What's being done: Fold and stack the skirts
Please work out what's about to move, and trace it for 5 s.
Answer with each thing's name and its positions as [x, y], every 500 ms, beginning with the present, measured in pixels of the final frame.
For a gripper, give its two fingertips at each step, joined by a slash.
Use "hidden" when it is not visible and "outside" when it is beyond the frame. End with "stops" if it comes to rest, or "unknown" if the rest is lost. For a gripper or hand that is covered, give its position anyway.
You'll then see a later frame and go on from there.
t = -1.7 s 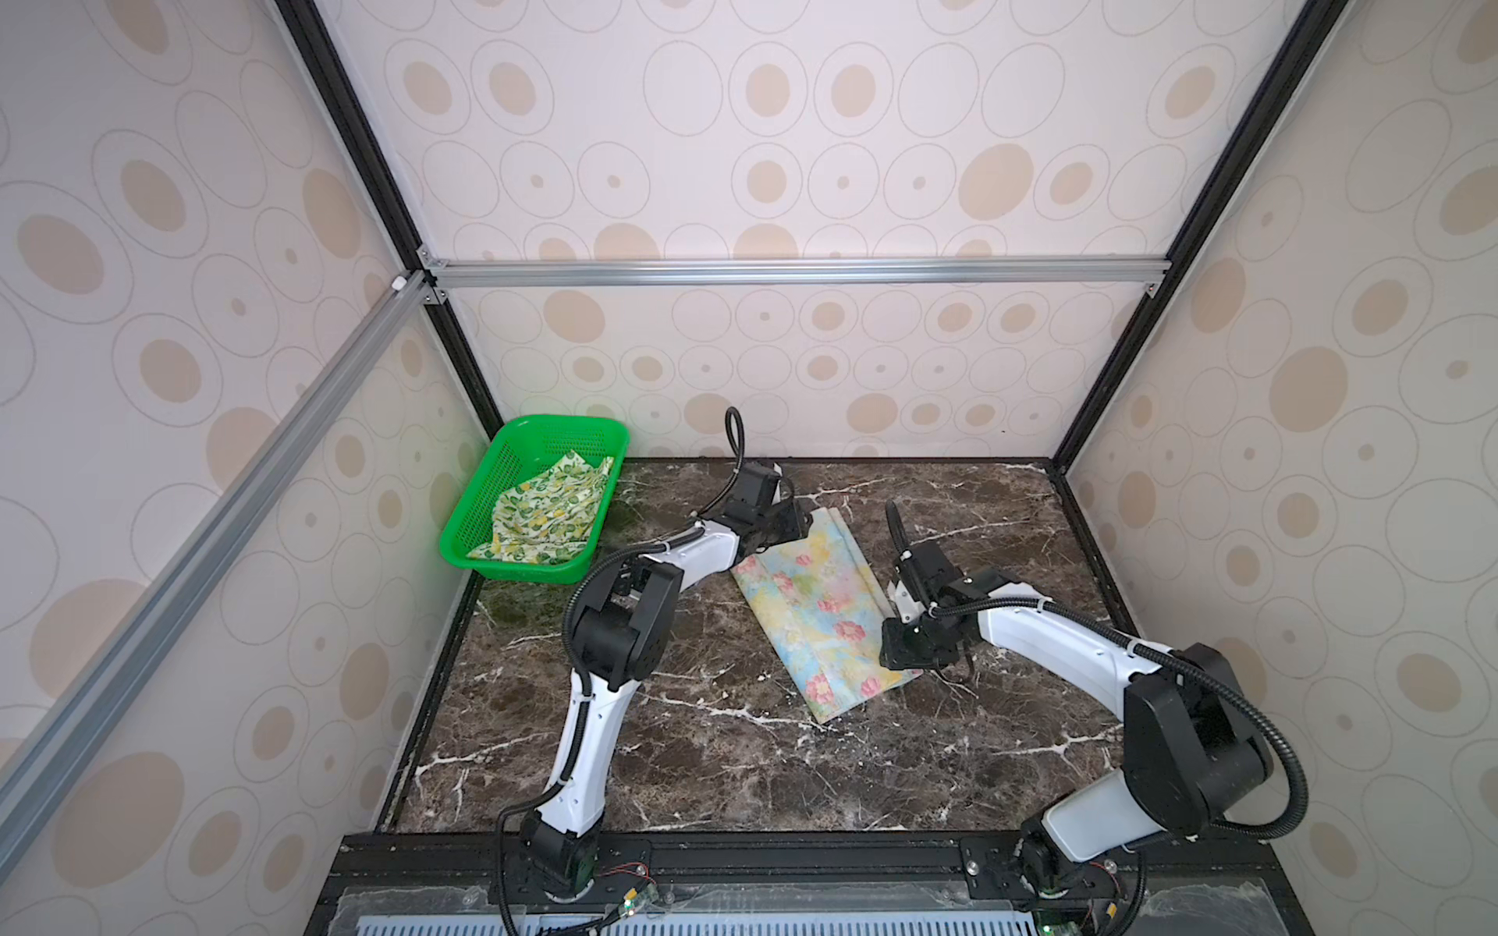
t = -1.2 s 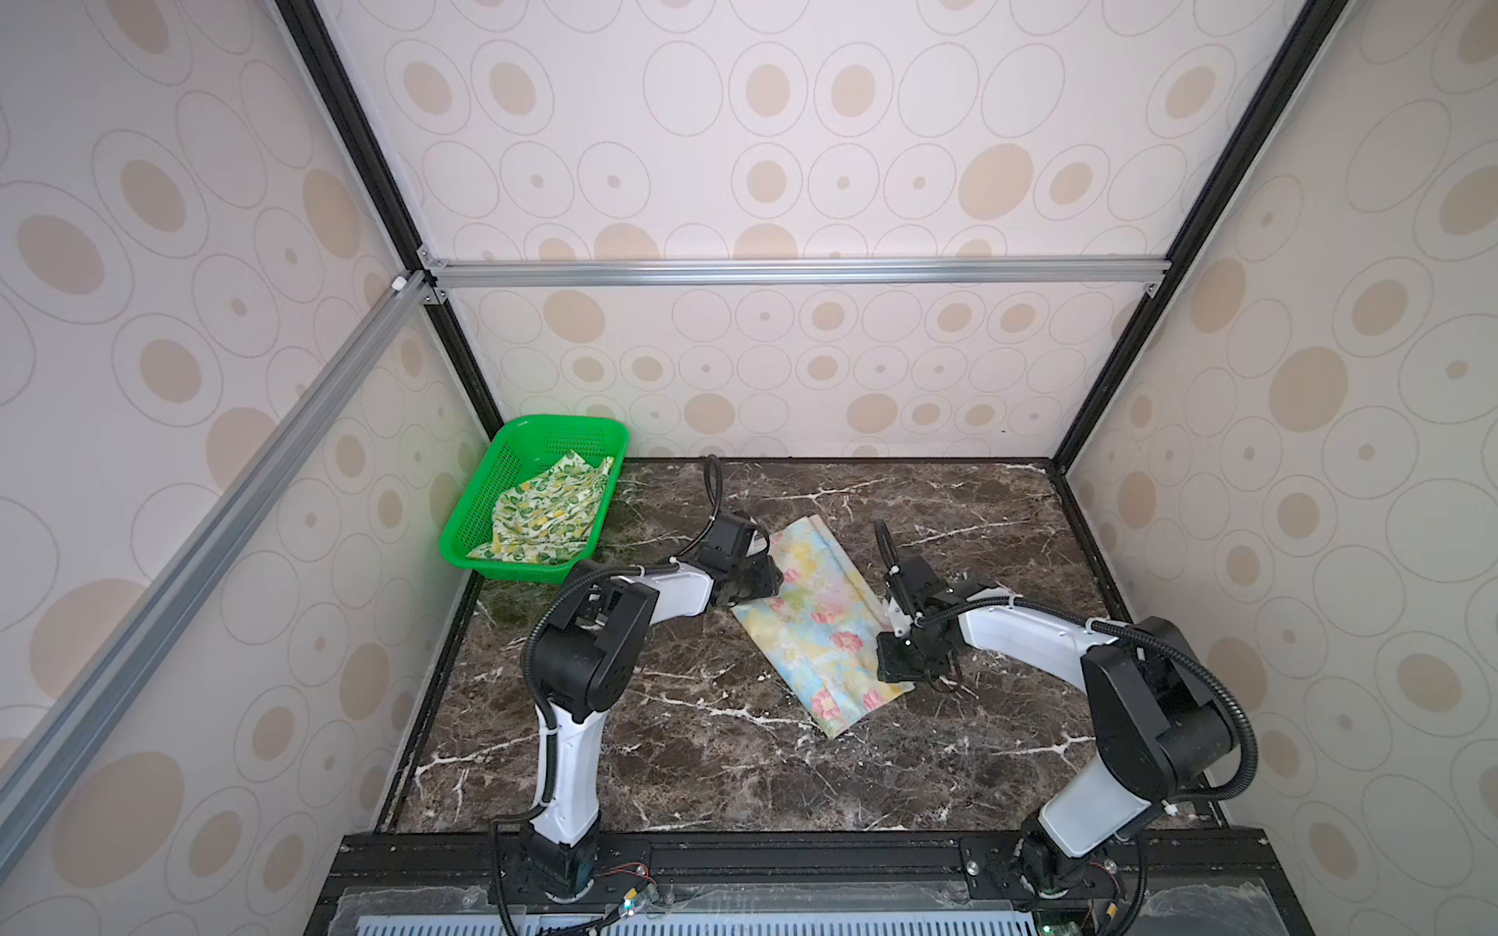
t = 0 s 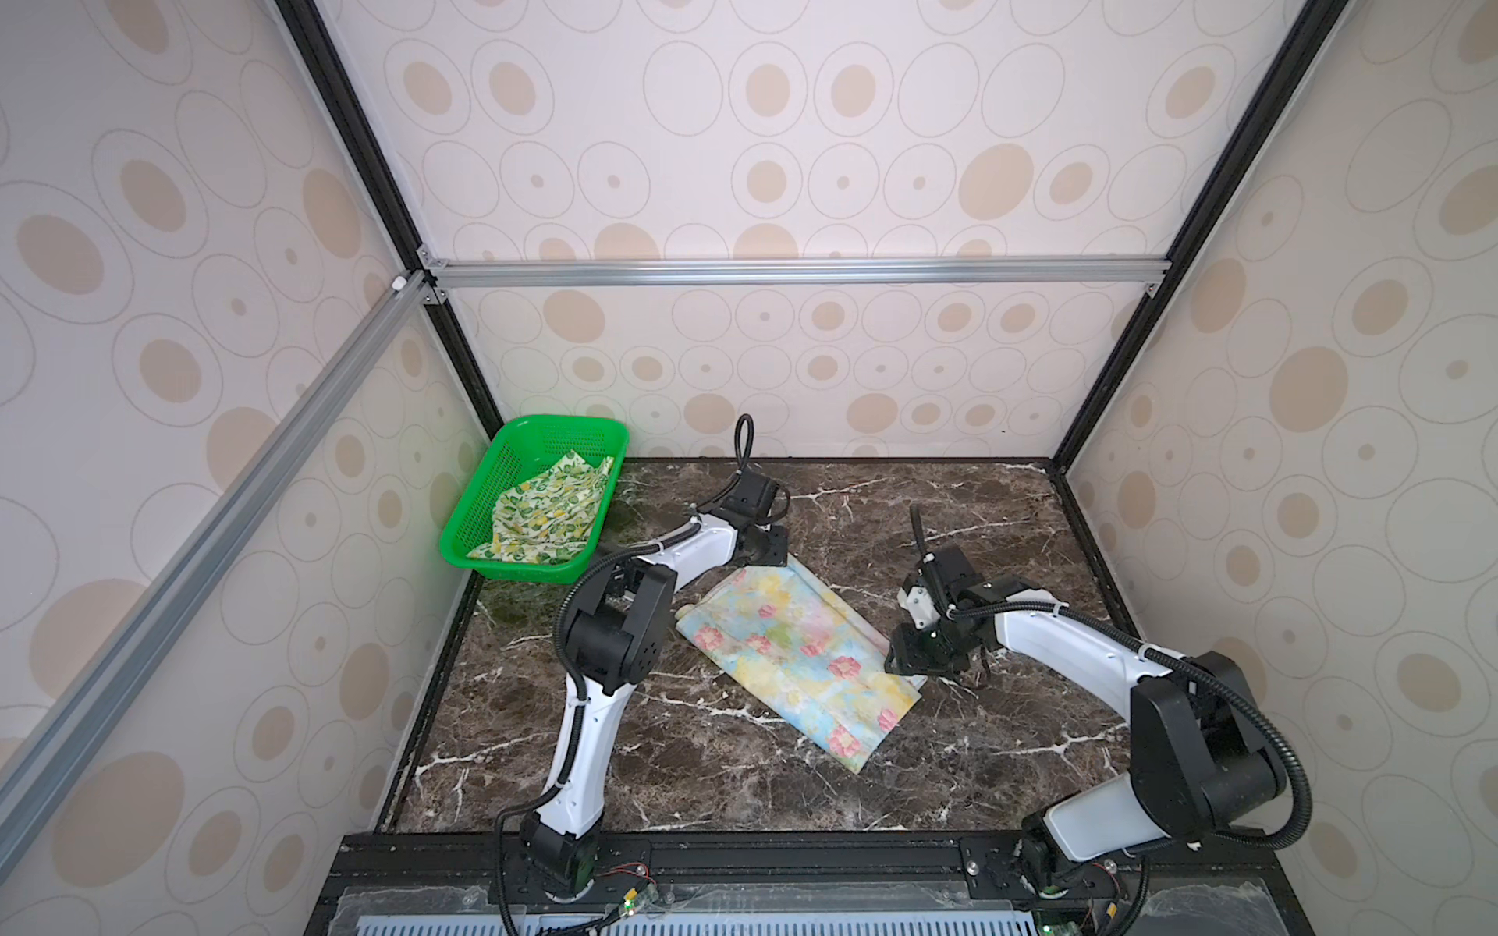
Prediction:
pastel floral skirt: [801, 658] [801, 656] [801, 655] [801, 655] [801, 655] [797, 653] [796, 652] [796, 651] [802, 643] [807, 636] [812, 623]
robot's left gripper: [755, 551]/[783, 552] [754, 553]/[769, 553] [757, 545]/[776, 545] [761, 545]/[774, 544] [768, 545]/[768, 545] [764, 546]/[764, 546] [765, 541]/[765, 541] [762, 543]/[763, 543] [762, 518]/[763, 518] [765, 509]/[765, 509] [767, 498]/[768, 498]
robot's right gripper: [887, 669]/[913, 670] [887, 670]/[912, 672] [894, 673]/[921, 675] [898, 678]/[924, 681] [901, 680]/[928, 683] [902, 692]/[930, 695] [898, 690]/[920, 693] [909, 690]/[910, 690] [919, 665]/[919, 665] [928, 657]/[929, 657] [935, 644]/[935, 644]

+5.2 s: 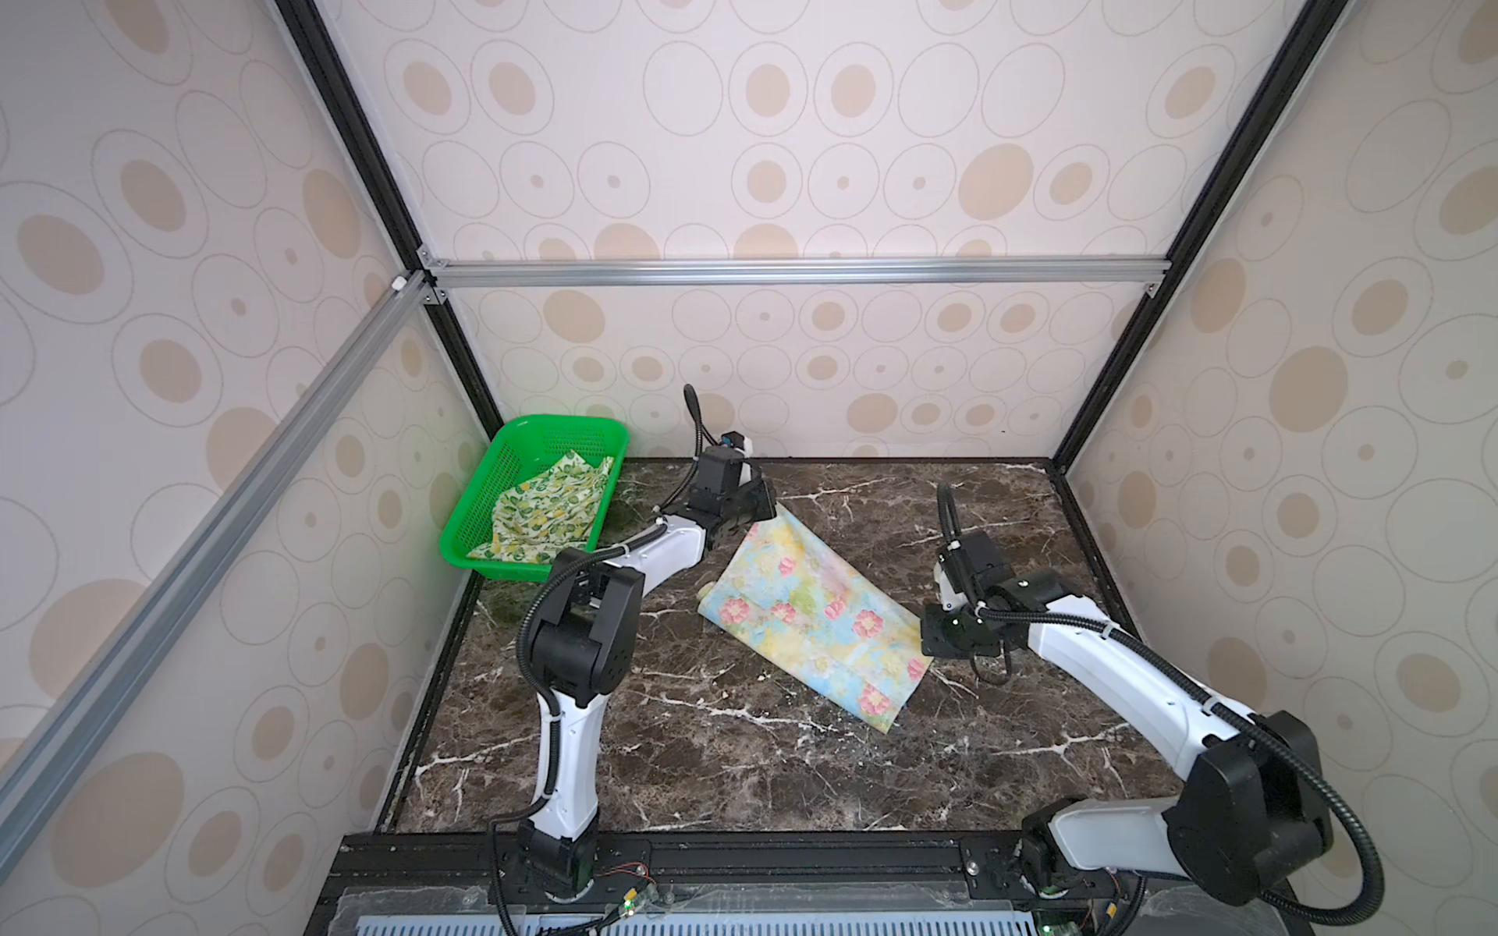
robot's left gripper: [771, 492]/[772, 492] [776, 492]/[777, 492] [778, 503]/[791, 500] [766, 500]/[788, 494] [780, 566]/[798, 562] [762, 572]/[781, 569] [740, 558]/[762, 556] [753, 587]/[778, 585] stops
robot's right gripper: [933, 643]/[934, 643] [936, 640]/[937, 640] [937, 632]/[941, 632] [929, 616]/[952, 616] [916, 626]/[917, 626] [912, 637]/[913, 637] [874, 670]/[881, 670] [876, 656]/[898, 658] [879, 665]/[880, 665] [885, 641]/[886, 641] [889, 652]/[889, 652]

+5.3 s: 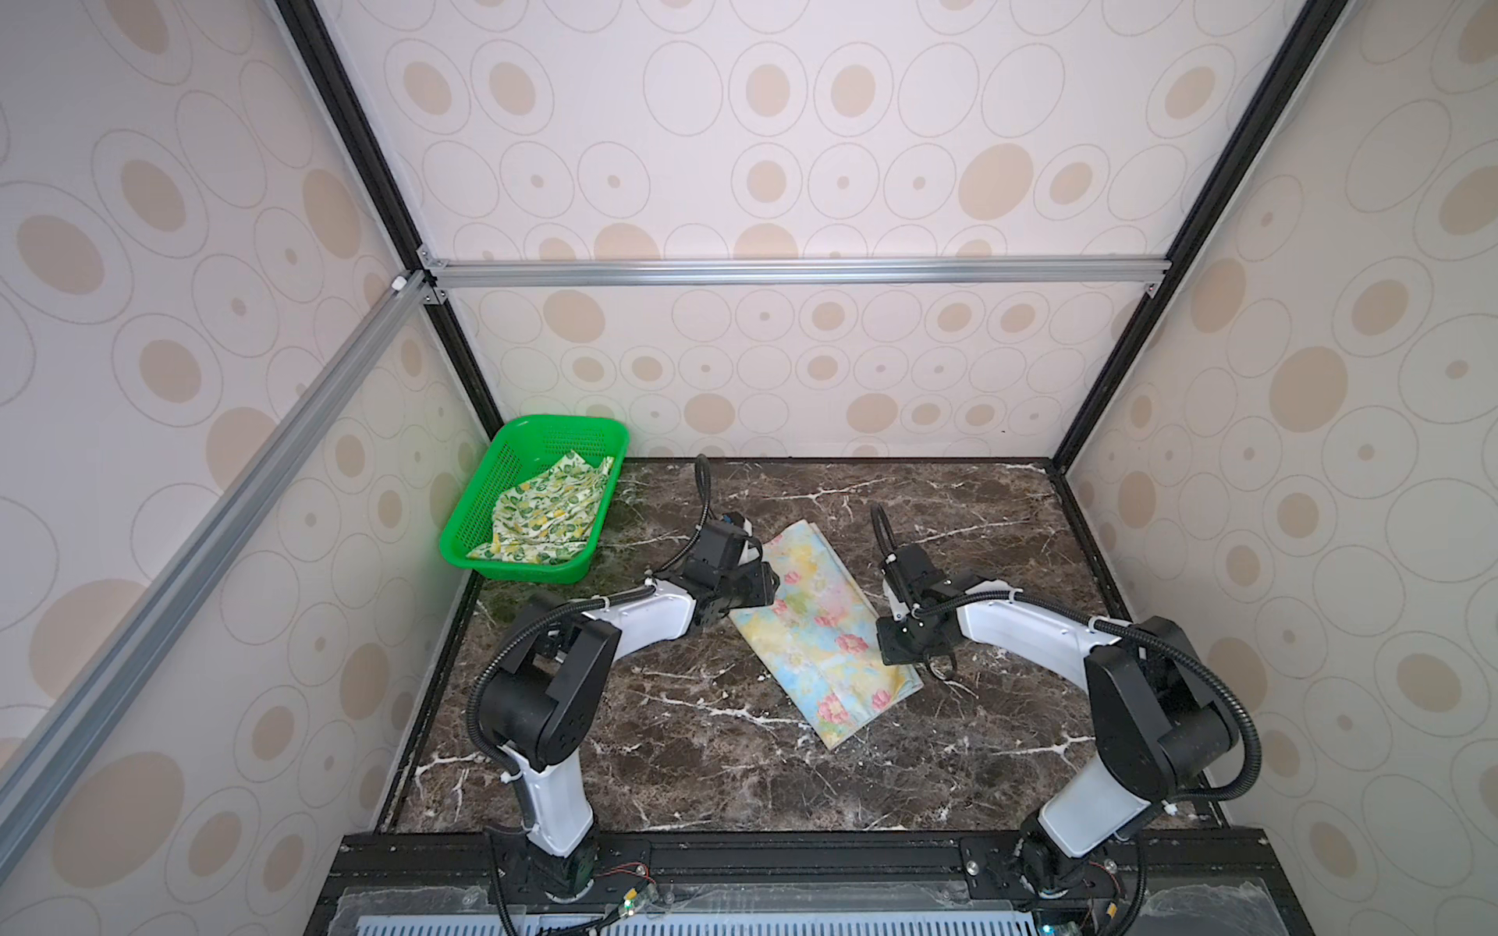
robot's left gripper: [755, 585]/[779, 582] [755, 584]/[779, 582] [766, 568]/[771, 568] [760, 585]/[760, 585] [734, 624]/[735, 624] [739, 606]/[739, 606] [731, 632]/[732, 632] [715, 658]/[716, 658] [748, 604]/[748, 604] [840, 635]/[840, 635] [851, 653]/[852, 653]
robot's right gripper: [896, 653]/[896, 653] [891, 653]/[912, 651] [876, 654]/[877, 654] [889, 675]/[890, 675] [899, 636]/[900, 636] [874, 665]/[874, 665] [886, 697]/[887, 697] [895, 688]/[895, 688] [890, 660]/[891, 660] [920, 669]/[920, 669] [916, 669]/[939, 678]

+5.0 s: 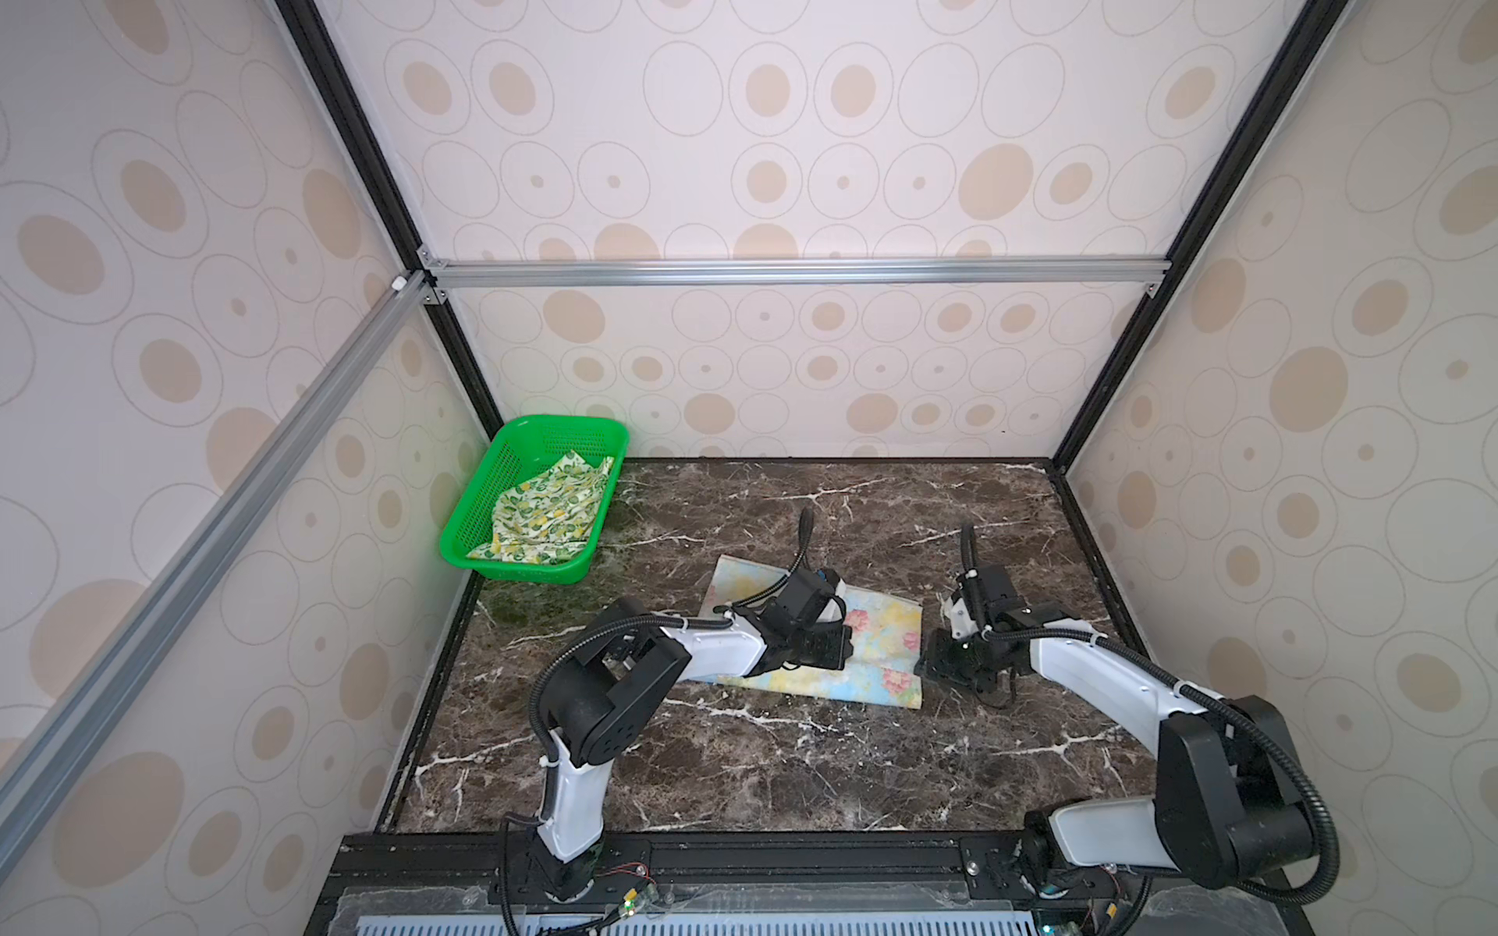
pastel floral skirt: [805, 636] [805, 636] [803, 634] [804, 635] [812, 637] [830, 642] [850, 651] [858, 659] [845, 662] [829, 661] [824, 659]
robot's left gripper: [852, 653]/[853, 653] [843, 654]/[844, 654] [842, 656]/[843, 656] [842, 656]/[843, 656] [839, 651]/[840, 651] [782, 610]/[783, 610] [775, 639]/[776, 639] [803, 662]/[804, 662] [816, 671]/[817, 671] [813, 667]/[814, 667] [778, 650]/[779, 650]
robot's right gripper: [917, 671]/[939, 679] [906, 661]/[928, 673] [901, 646]/[915, 655] [901, 644]/[912, 651] [908, 650]/[909, 650] [931, 646]/[932, 647] [949, 636]/[950, 636] [936, 625]/[937, 625] [895, 628]/[896, 628] [862, 616]/[863, 617] [866, 611]/[867, 611]

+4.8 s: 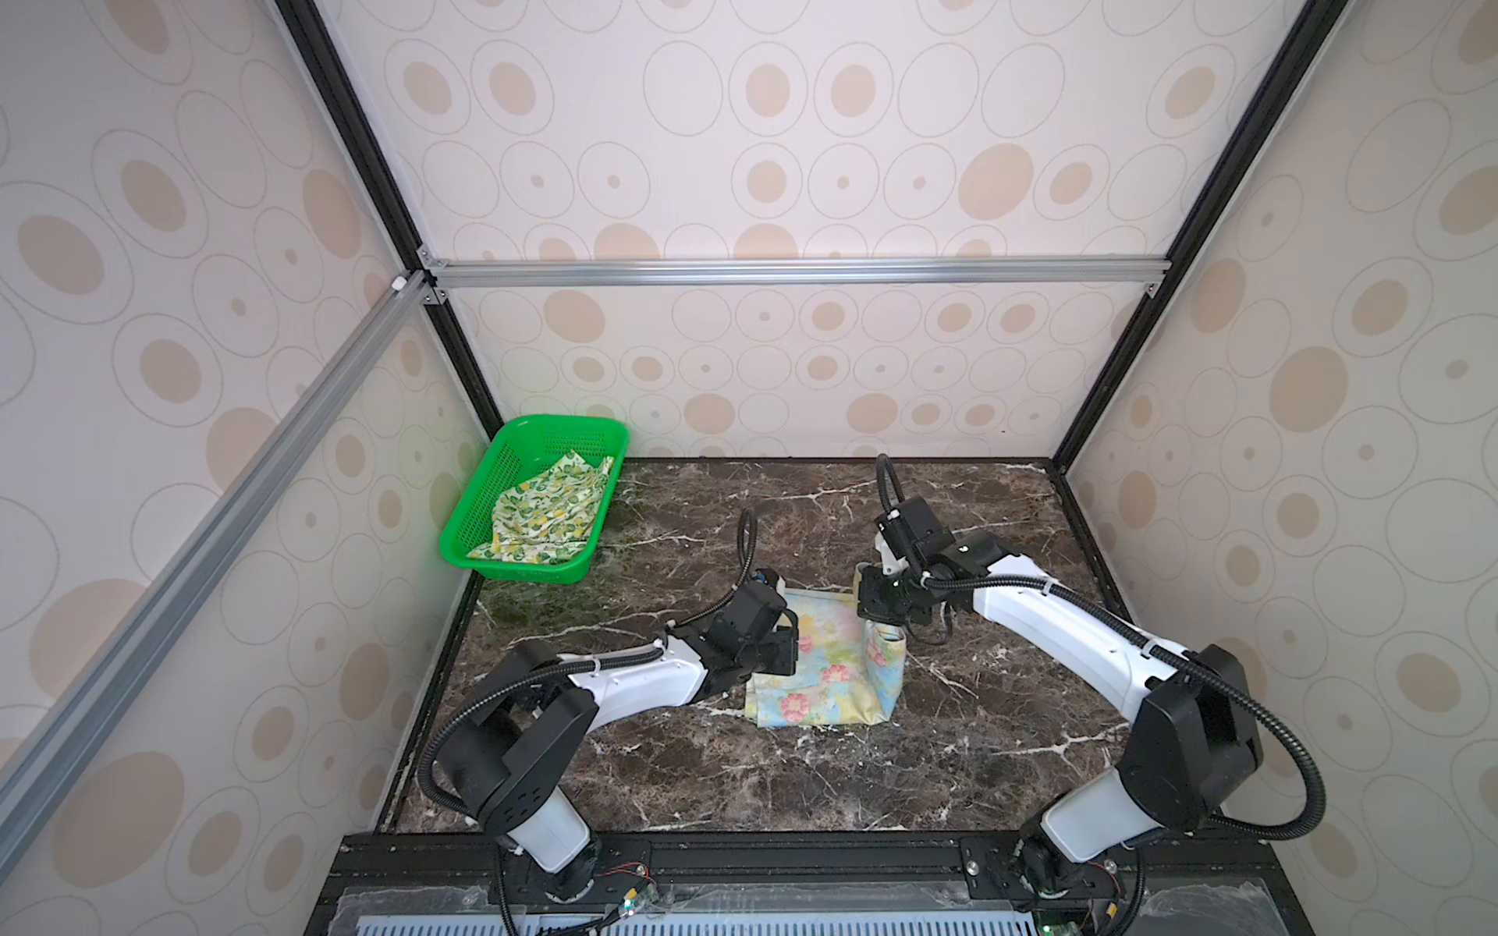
pastel floral skirt: [826, 660] [818, 658] [811, 659] [810, 660] [810, 660] [805, 658] stops
robot's left gripper: [790, 645]/[791, 645] [771, 675]/[772, 675] [777, 682]/[778, 682] [791, 679]/[792, 679] [774, 668]/[775, 668] [757, 688]/[758, 689] [765, 690]/[765, 691] [765, 690]/[765, 690] [762, 692]/[763, 692] [753, 693]/[754, 693] [738, 657]/[738, 657]
robot's right gripper: [863, 611]/[864, 611] [859, 607]/[861, 607] [833, 613]/[834, 614] [810, 635]/[811, 635] [802, 627]/[803, 628] [802, 626]/[803, 626] [783, 635]/[784, 636] [774, 646]/[775, 647] [768, 646]/[769, 646] [754, 643]/[768, 645] [752, 630]/[772, 634]

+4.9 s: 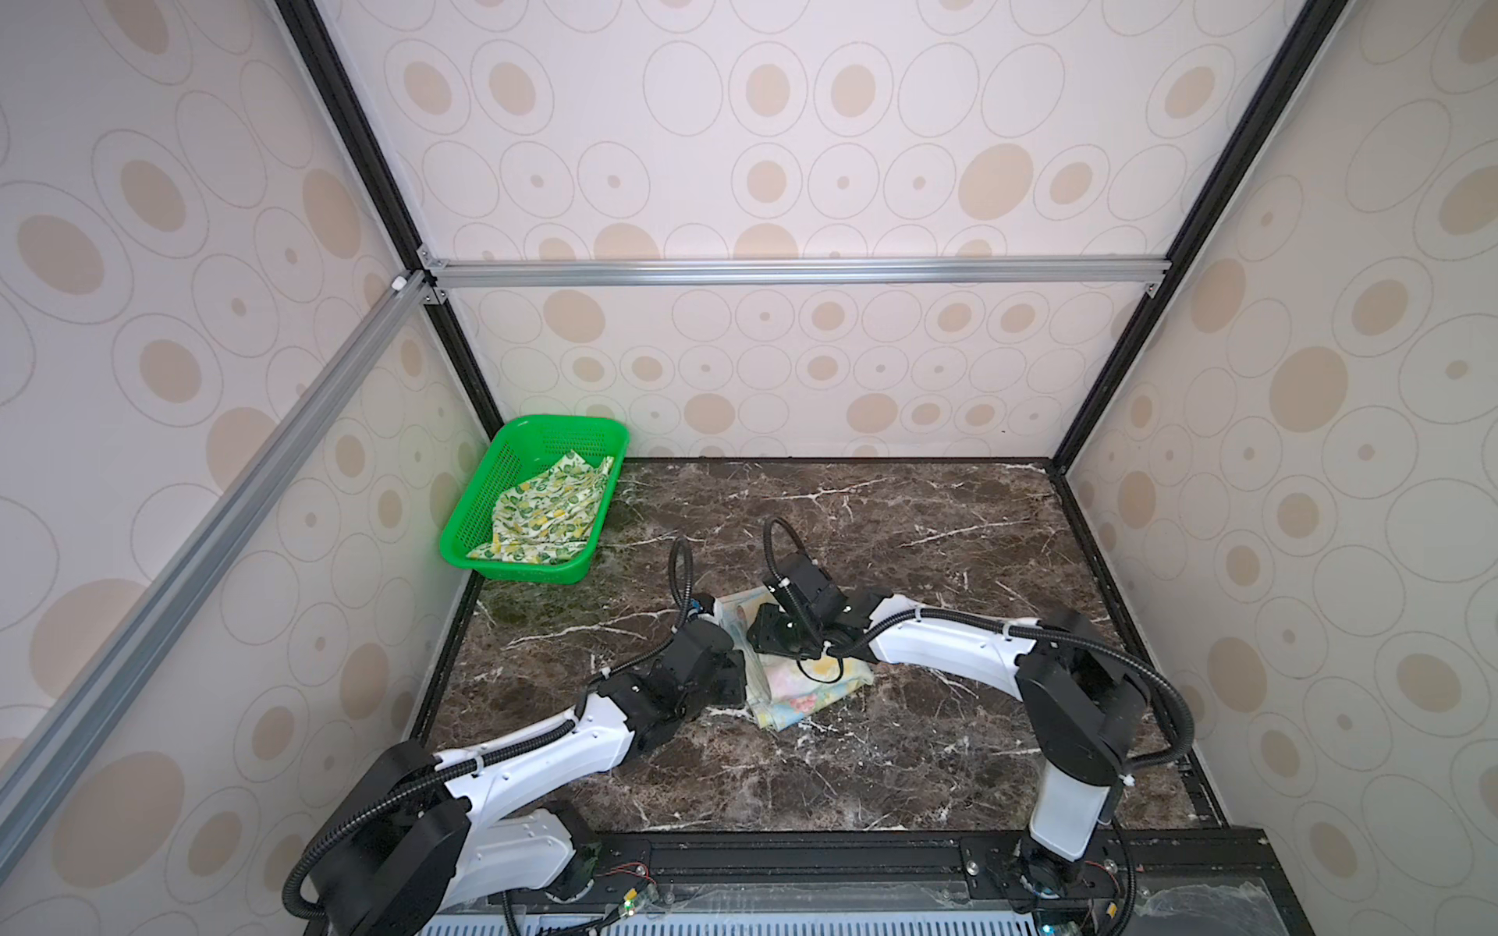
pastel floral skirt: [793, 658] [793, 658] [793, 658] [801, 658] [803, 658] [801, 658] [814, 660] [817, 672] [819, 672] stops
robot's left gripper: [737, 663]/[738, 663] [762, 627]/[763, 627] [764, 620]/[765, 620] [784, 597]/[785, 597] [799, 626]/[799, 626] [805, 688]/[806, 688] [787, 678]/[788, 679] [773, 631]/[773, 631] [805, 684]/[806, 684] [779, 687]/[780, 687] [750, 657]/[751, 657]
robot's right gripper: [748, 635]/[768, 639] [782, 650]/[784, 651] [791, 683]/[792, 683] [798, 674]/[799, 674] [827, 598]/[827, 598] [812, 612]/[813, 612] [850, 629]/[850, 630] [865, 665]/[866, 665] [859, 654]/[860, 654] [859, 665]/[860, 665] [861, 688]/[861, 688]

